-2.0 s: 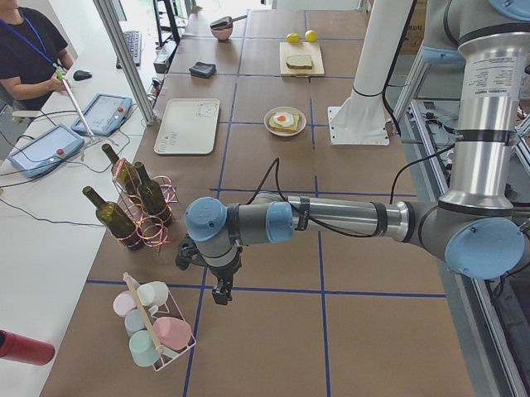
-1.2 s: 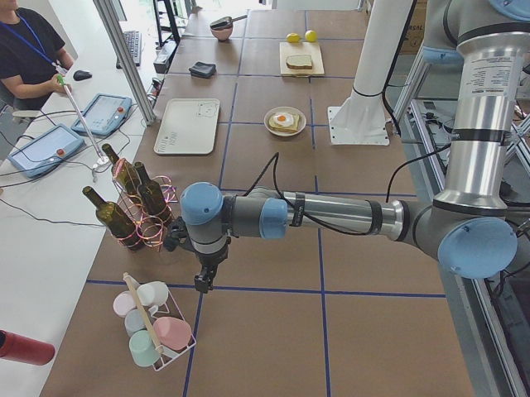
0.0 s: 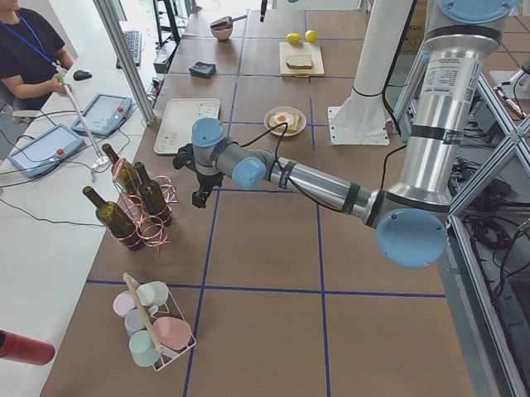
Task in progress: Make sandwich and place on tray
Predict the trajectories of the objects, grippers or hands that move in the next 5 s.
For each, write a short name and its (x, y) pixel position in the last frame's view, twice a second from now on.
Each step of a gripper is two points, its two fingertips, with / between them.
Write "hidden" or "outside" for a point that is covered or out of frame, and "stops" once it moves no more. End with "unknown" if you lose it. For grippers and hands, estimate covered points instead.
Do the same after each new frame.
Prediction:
plain bread slice: (299, 61) (299, 61) (299, 61) (299, 61) (299, 61) (300, 62) (301, 62) (292, 65) (282, 67) (279, 83) (282, 104)
robot's left gripper: (203, 207)/(218, 188) (222, 181)/(232, 161) (228, 168)/(236, 148) (228, 165)/(236, 146) (228, 165)/(236, 146) (228, 166)/(236, 146) (228, 165)/(236, 146) (227, 165)/(235, 146) (227, 164)/(235, 145) (236, 153)/(242, 134) (243, 146)/(248, 127)
robot's right gripper: (264, 23)/(265, 19) (279, 40)/(281, 35) (293, 55)/(293, 50) (297, 59)/(297, 54) (298, 61)/(299, 57) (299, 60)/(299, 60) (300, 60)/(300, 60) (298, 55)/(298, 55) (283, 62)/(283, 62) (275, 80)/(275, 80) (281, 104)/(281, 104)

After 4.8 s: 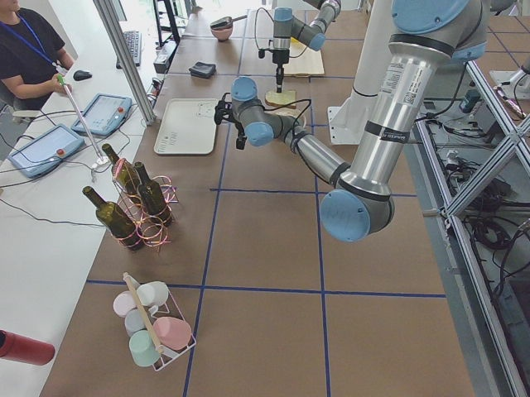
plain bread slice: (281, 98) (282, 111) hidden hidden hidden hidden hidden hidden hidden (216, 104) (204, 109)
round white plate: (285, 122) (285, 122) (285, 122) (285, 122) (285, 122) (284, 121) (275, 119) (267, 116) (254, 113) (220, 111) (207, 115)
bread topped with fried egg: (284, 122) (284, 122) hidden hidden hidden hidden hidden hidden (252, 113) (219, 110) (206, 115)
robot's left gripper: (242, 148)/(247, 128) (244, 146)/(249, 127) (255, 139)/(258, 120) (272, 136)/(274, 122) (279, 136)/(280, 130) (282, 140)/(283, 134) (284, 139)/(285, 136) (280, 130)/(280, 129) (259, 122)/(259, 121) (234, 119)/(233, 118) (212, 123)/(211, 123)
robot's right gripper: (280, 95)/(280, 95) (282, 110)/(282, 110) (279, 111)/(279, 108) (263, 94)/(266, 90) (253, 79)/(257, 76) (248, 73)/(252, 70) (246, 71)/(251, 68) (243, 64)/(248, 61) (240, 56)/(242, 49) (240, 38)/(238, 30) (243, 25)/(240, 16)

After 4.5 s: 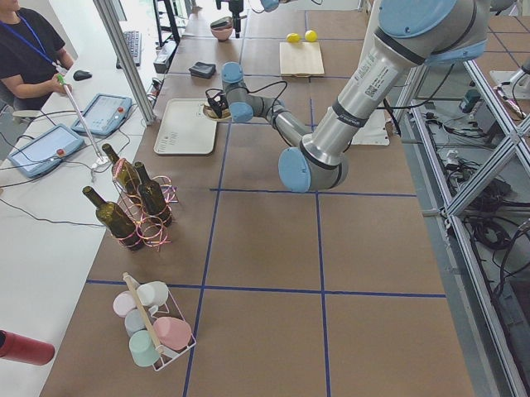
plain bread slice: (216, 104) (204, 109) (191, 114) (180, 118) (183, 117) (185, 116) stops
round white plate: (220, 111) (207, 115) (195, 120) (183, 124) (185, 123) (187, 122) stops
bread topped with fried egg: (219, 110) (206, 115) (194, 120) (182, 125) (185, 124) (188, 123) stops
robot's left gripper: (234, 119)/(233, 118) (212, 123)/(211, 123) (199, 129)/(199, 129) (204, 128)/(204, 127) (214, 134)/(206, 124) (218, 139)/(208, 124) (215, 148)/(211, 129) (194, 189)/(201, 170) (195, 242)/(209, 221) (208, 269)/(222, 244) (218, 284)/(228, 256)
robot's right gripper: (240, 38)/(238, 30) (243, 25)/(240, 16) (247, 23)/(245, 14) (248, 22)/(246, 14) (247, 21)/(244, 13) (247, 21)/(245, 13) (252, 18)/(250, 10) (259, 8)/(258, 0) (262, 5)/outside stops

